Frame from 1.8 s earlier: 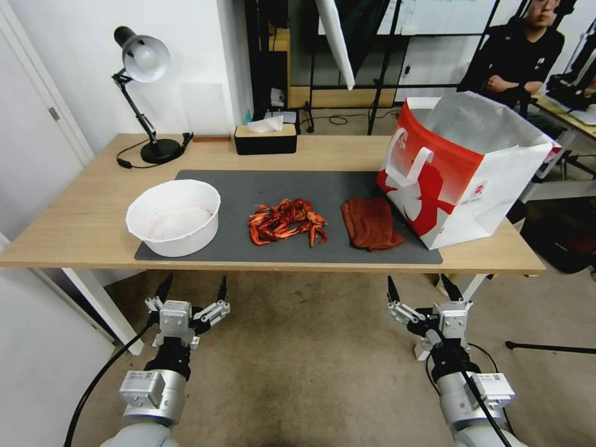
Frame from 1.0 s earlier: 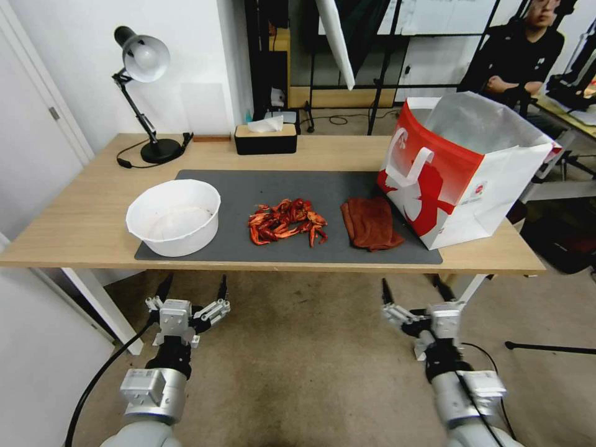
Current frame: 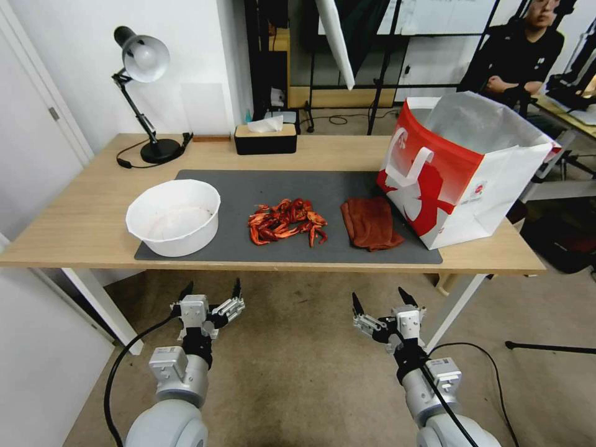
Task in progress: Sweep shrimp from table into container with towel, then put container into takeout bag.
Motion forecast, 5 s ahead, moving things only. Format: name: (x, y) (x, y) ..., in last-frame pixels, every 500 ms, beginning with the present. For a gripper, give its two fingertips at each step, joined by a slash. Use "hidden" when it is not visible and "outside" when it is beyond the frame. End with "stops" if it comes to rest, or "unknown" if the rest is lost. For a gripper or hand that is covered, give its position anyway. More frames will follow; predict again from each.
white plastic bowl: (174, 217) (174, 217) (174, 217) (174, 217) (174, 217) (174, 217) (174, 217) (177, 212) (180, 208) (183, 203) (225, 272)
robot's left gripper: (192, 284)/(236, 280) (169, 265)/(217, 261) (127, 204)/(176, 206) (150, 192)/(182, 226) (166, 207)/(177, 248) (172, 220)/(167, 262) (170, 219)/(161, 259) (172, 238)/(166, 257) (169, 250)/(169, 250) (180, 255)/(180, 255) (208, 324)/(208, 324)

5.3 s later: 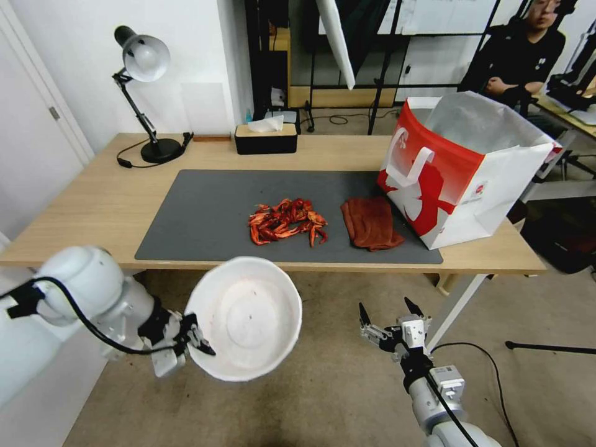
white plastic bowl: (244, 318) (258, 348) (260, 311) (264, 306) (267, 302) (267, 302) (266, 303) (266, 304) (267, 304) (269, 303) (271, 300)
reddish-brown towel: (371, 223) (371, 223) (371, 223) (371, 223) (371, 223) (370, 223) (370, 223) (366, 220) (363, 217) (348, 207) (330, 196)
robot's left gripper: (211, 352)/(211, 352) (225, 380)/(225, 380) (237, 343)/(237, 343) (243, 334)/(243, 334) stops
robot's right gripper: (405, 299)/(362, 304) (408, 296)/(363, 301) (415, 288)/(369, 292) (416, 255)/(371, 258) (404, 224)/(363, 228) (400, 217)/(362, 217) (390, 225)/(354, 226) (385, 228)/(360, 227) (373, 228)/(370, 228) (357, 174)/(354, 175) (334, 181)/(332, 182)

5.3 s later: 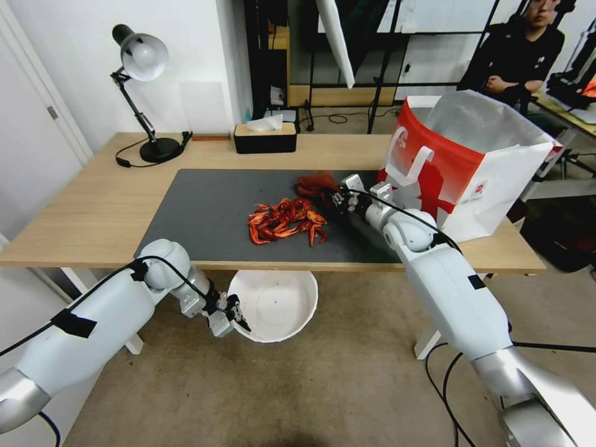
pile of red shrimp: (287, 222) (286, 222) (283, 226) (280, 230) (277, 235) (272, 239) (269, 244) (265, 249) (262, 262) (262, 268) (261, 269)
reddish-brown towel: (319, 189) (319, 198) (315, 207) (310, 215) (306, 223) (304, 231) (303, 237) (301, 244) (297, 252) (293, 262) (290, 272)
robot's right gripper: (330, 188)/(328, 189) (329, 202)/(327, 203) (323, 213)/(321, 215) (319, 222)/(317, 223) (316, 233)/(314, 234) (314, 241)/(312, 242) (314, 244)/(312, 246) (312, 253)/(310, 255) (310, 262)/(308, 264) (309, 268)/(307, 270) (303, 286)/(301, 288)

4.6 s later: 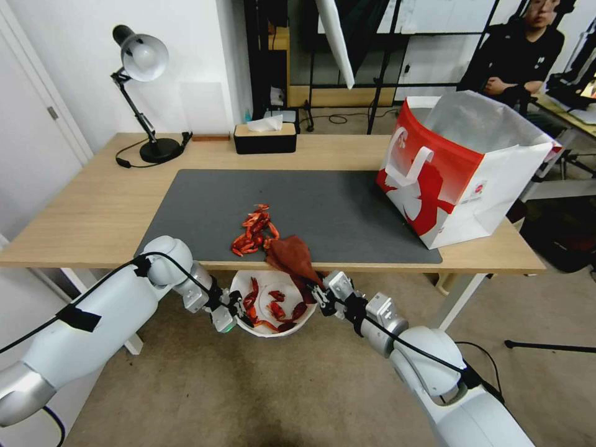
white plastic bowl: (274, 294) (273, 293) (271, 293) (268, 294) (264, 295) (260, 295) (255, 293) (251, 292) (246, 290) stops
pile of red shrimp: (263, 268) (261, 270) (259, 271) (258, 272) (256, 272) (254, 273) (253, 272) (251, 271) (247, 274) (245, 280) (244, 287)
reddish-brown towel: (292, 264) (289, 274) (286, 275) (287, 242) (287, 208) (285, 190) (278, 194) (271, 198) (259, 210) (249, 222) (244, 231)
robot's left gripper: (251, 326)/(251, 326) (249, 325)/(249, 325) (249, 325)/(248, 325) (246, 324)/(246, 324) (241, 327)/(241, 327) (236, 327)/(236, 327) (232, 328)/(232, 329) (227, 325)/(227, 325) stops
robot's right gripper: (308, 270)/(306, 272) (304, 288)/(302, 291) (302, 295)/(300, 297) (303, 291)/(301, 293) (299, 244)/(297, 246) (304, 172)/(302, 173) (289, 184)/(287, 185) (282, 201)/(281, 203) (271, 212)/(270, 213) (261, 229)/(260, 231) (258, 236)/(257, 237)

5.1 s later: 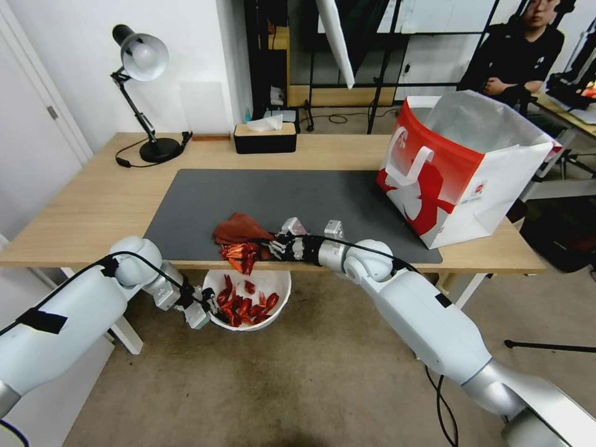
white plastic bowl: (247, 289) (245, 289) (245, 288) (245, 288) (245, 290) (247, 294) (249, 298) (249, 299) (248, 300) (246, 313) (248, 333)
pile of red shrimp: (244, 289) (243, 298) (244, 302) (245, 302) (244, 304) (244, 309) (247, 313) (247, 314) (245, 315) (243, 328) (244, 349)
reddish-brown towel: (243, 233) (246, 243) (243, 261) (240, 274) (245, 262) (291, 207) (355, 192) (373, 212) (372, 227) stops
robot's left gripper: (225, 322)/(225, 322) (224, 322)/(224, 322) (225, 321)/(225, 321) (226, 321)/(226, 321) (224, 323)/(224, 323) (224, 329)/(224, 329) (227, 332)/(227, 332) (226, 332)/(225, 332) (224, 334)/(224, 334) (219, 346)/(218, 346) (221, 369)/(221, 369)
robot's right gripper: (259, 237)/(257, 239) (260, 242)/(259, 244) (260, 266)/(258, 268) (259, 281)/(258, 284) (261, 272)/(259, 274) (307, 189)/(305, 190) (384, 202)/(382, 202) (389, 216)/(372, 214) (398, 216)/(360, 213) (390, 221)/(349, 230) (395, 265)/(354, 275)

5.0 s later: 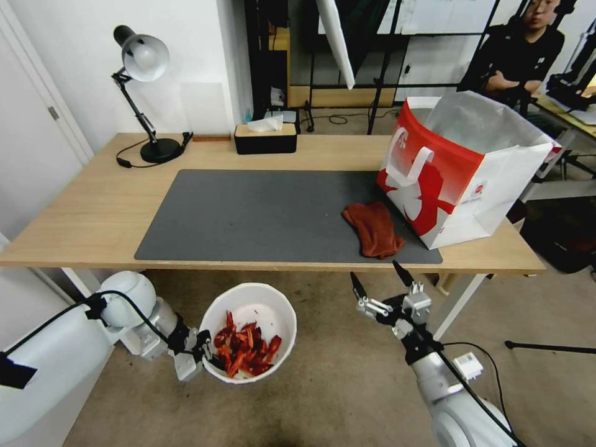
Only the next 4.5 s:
white plastic bowl: (248, 333) (267, 354) (274, 319) (278, 270) (275, 190) (293, 156) (341, 106) (394, 59) (461, 56) (479, 62)
pile of red shrimp: (244, 349) (263, 365) (273, 333) (280, 290) (277, 210) (293, 175) (341, 128) (391, 86) (451, 86) (467, 93)
robot's left gripper: (221, 369)/(221, 369) (235, 381)/(235, 381) (243, 362)/(243, 362) (256, 325)/(256, 325) (261, 235)/(261, 235) (290, 197)/(290, 197) (316, 170)/(316, 171) (390, 118)/(390, 118) (447, 120)/(446, 120) (456, 126)/(456, 126)
robot's right gripper: (395, 265)/(354, 275) (407, 285)/(366, 294) (407, 290)/(367, 300) (398, 291)/(358, 302) (391, 289)/(351, 301) stops

